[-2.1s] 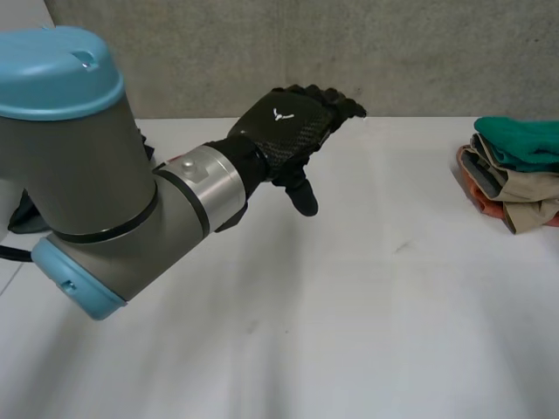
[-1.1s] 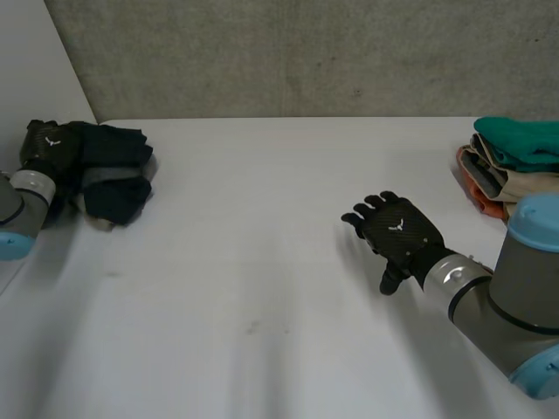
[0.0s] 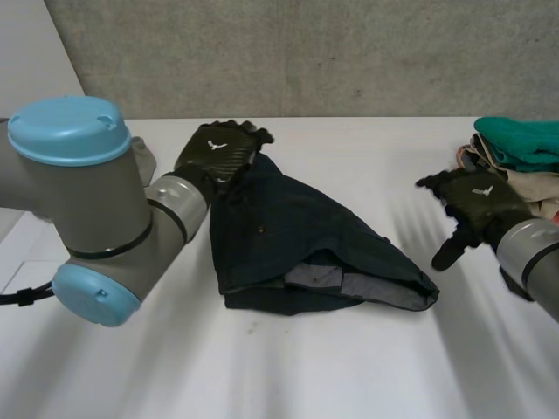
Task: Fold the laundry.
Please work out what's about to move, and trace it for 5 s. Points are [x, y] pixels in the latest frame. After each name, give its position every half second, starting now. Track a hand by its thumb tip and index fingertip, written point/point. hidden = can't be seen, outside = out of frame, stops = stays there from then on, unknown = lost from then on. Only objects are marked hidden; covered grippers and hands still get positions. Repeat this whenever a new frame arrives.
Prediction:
dark navy shorts: [301, 246] [312, 245] [318, 229] [309, 223] [296, 215] [290, 164] [291, 131] [287, 220] [286, 240] [286, 241] [288, 226]
left robot hand: [249, 176]/[271, 140] [255, 220]/[267, 194] [249, 216]/[268, 178] [210, 211]/[237, 157] [206, 172]/[224, 130] [210, 144]/[218, 113] outside [208, 110]/[217, 32] [197, 162]/[212, 80] [200, 324]/[219, 252] [200, 308]/[215, 248]
right robot hand: [437, 266]/[418, 183] [419, 216]/[406, 175] [401, 180]/[384, 140] [372, 212]/[350, 156] [337, 204]/[320, 160] [314, 194]/[302, 161] outside [358, 143]/[361, 70] [408, 202]/[384, 128] [413, 277]/[380, 225] [413, 265]/[388, 229]

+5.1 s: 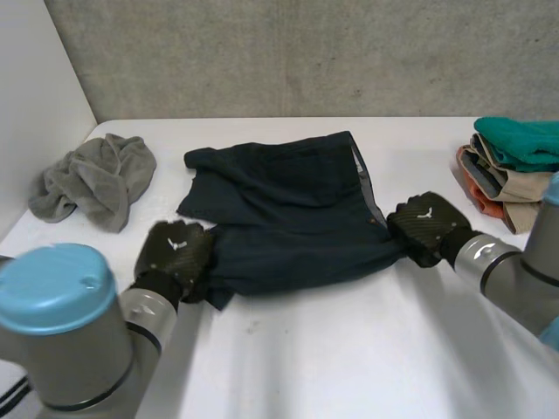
dark navy shorts: [288, 222] [310, 292] [301, 230] [298, 231] [308, 235] [339, 244] [320, 248] [322, 256] [319, 256] [372, 209] [464, 132]
left robot hand: [199, 295]/[213, 237] [170, 402]/[218, 310] [215, 170]/[224, 147] [211, 186]/[231, 134] [207, 200]/[233, 124] [206, 212]/[229, 120] [264, 191]/[288, 97] [289, 230]/[306, 171] [303, 226]/[339, 158] [316, 196]/[370, 103] [314, 184]/[368, 86]
right robot hand: [414, 258]/[390, 225] [476, 297]/[442, 260] [404, 185]/[388, 164] [408, 244]/[389, 201] [407, 253]/[386, 205] [397, 188]/[376, 157] [331, 206]/[310, 167] [370, 255]/[355, 181] [364, 296]/[343, 224] outside outside

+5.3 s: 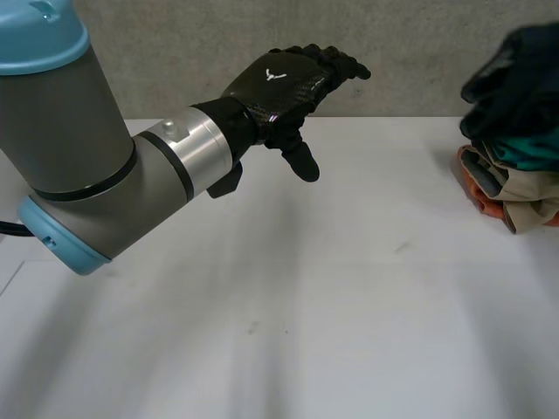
dark navy shorts: [520, 86] [515, 153] [508, 159] [508, 159] [515, 138] [525, 154] [526, 161] stops
grey towel: hidden [96, 183] [96, 183] [96, 183] [96, 183] [96, 183] [96, 183] hidden hidden [105, 164] [220, 220]
left robot hand: [313, 177]/[368, 75] [320, 193]/[376, 93] [341, 196]/[406, 89] [336, 211]/[397, 108] [334, 211]/[395, 109] [333, 218]/[393, 118] [338, 196]/[402, 79] [300, 155]/[355, 34] [201, 143]/[231, 68] [101, 131]/[106, 103] [259, 208]/[281, 145]
right robot hand: outside outside outside [554, 183]/[538, 122] [552, 122]/[543, 68] outside outside outside outside [403, 284]/[360, 209] [439, 250]/[415, 169]

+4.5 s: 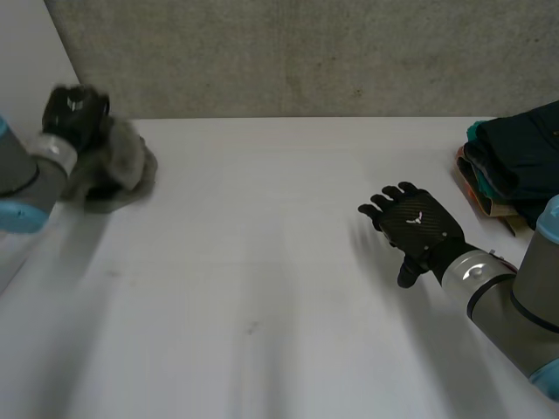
grey towel: [105, 164] [220, 220] [262, 243] [259, 241] [275, 212] [297, 233] [298, 241] [293, 227] [293, 190] [295, 143] [294, 163]
left robot hand: [101, 131]/[106, 103] [259, 208]/[281, 145] [201, 225]/[231, 161] [123, 214]/[143, 176] [107, 176]/[123, 141] [152, 214]/[166, 181] [169, 219]/[181, 187] [164, 192]/[172, 159] [140, 150]/[144, 119] [120, 69]/[113, 46] [118, 115]/[112, 91]
right robot hand: [403, 284]/[360, 209] [439, 250]/[415, 169] [403, 287]/[372, 203] [369, 301]/[338, 244] [414, 192]/[392, 151] [418, 164]/[395, 104] [409, 232]/[385, 175] [398, 247]/[376, 207] [449, 133]/[432, 103] [473, 71]/[460, 37] [460, 132]/[447, 101]

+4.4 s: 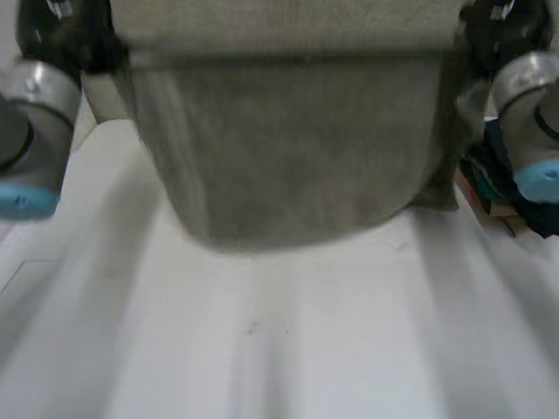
grey towel: [295, 140] [294, 159] [293, 178] [293, 197] [292, 254] [286, 252] [283, 244] [281, 239] [281, 244] [349, 250] [333, 254]
left robot hand: [121, 59]/[114, 37] [118, 105]/[112, 82] [116, 151]/[111, 127] [114, 197]/[109, 173] [108, 271]/[114, 236] [129, 233]/[139, 188] [136, 206]/[148, 155] [138, 189]/[153, 133] [146, 212]/[161, 138] [155, 218]/[175, 141] [166, 222]/[189, 143]
right robot hand: [476, 59]/[463, 24] [463, 120]/[450, 88] [449, 180]/[436, 151] [436, 241]/[423, 215] [471, 271]/[444, 241] [435, 216]/[414, 178] [422, 190]/[407, 138] [419, 175]/[408, 111] [461, 264]/[437, 205] [535, 246]/[515, 220] [457, 260]/[433, 212]

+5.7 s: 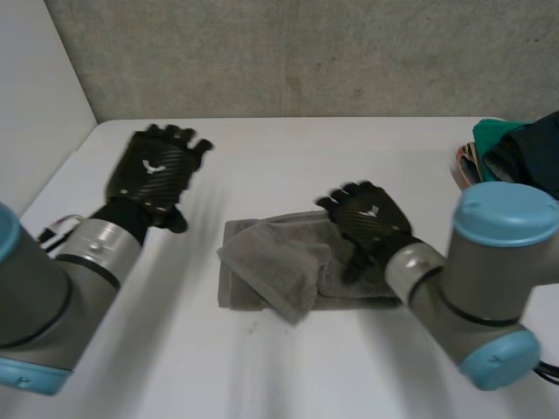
grey towel: [310, 260] [310, 260] [310, 260] [310, 260] [309, 259] [308, 258] [300, 267] [292, 277] [292, 277] [280, 279] [276, 279]
left robot hand: [182, 228]/[210, 144] [246, 287]/[263, 207] [277, 313]/[289, 239] [289, 308]/[298, 248] [269, 299]/[283, 242] [228, 292]/[252, 229] [212, 255]/[232, 183] [203, 209]/[215, 127] [277, 284]/[282, 213] [259, 277]/[276, 203] [272, 227]/[306, 145]
right robot hand: [348, 278]/[317, 202] [380, 307]/[351, 230] [392, 303]/[365, 227] [393, 303]/[366, 226] [393, 301]/[368, 236] [395, 296]/[372, 251] [350, 281]/[320, 217] [294, 263]/[253, 170] [347, 267]/[328, 193] [320, 315]/[291, 239] [324, 324]/[285, 241]

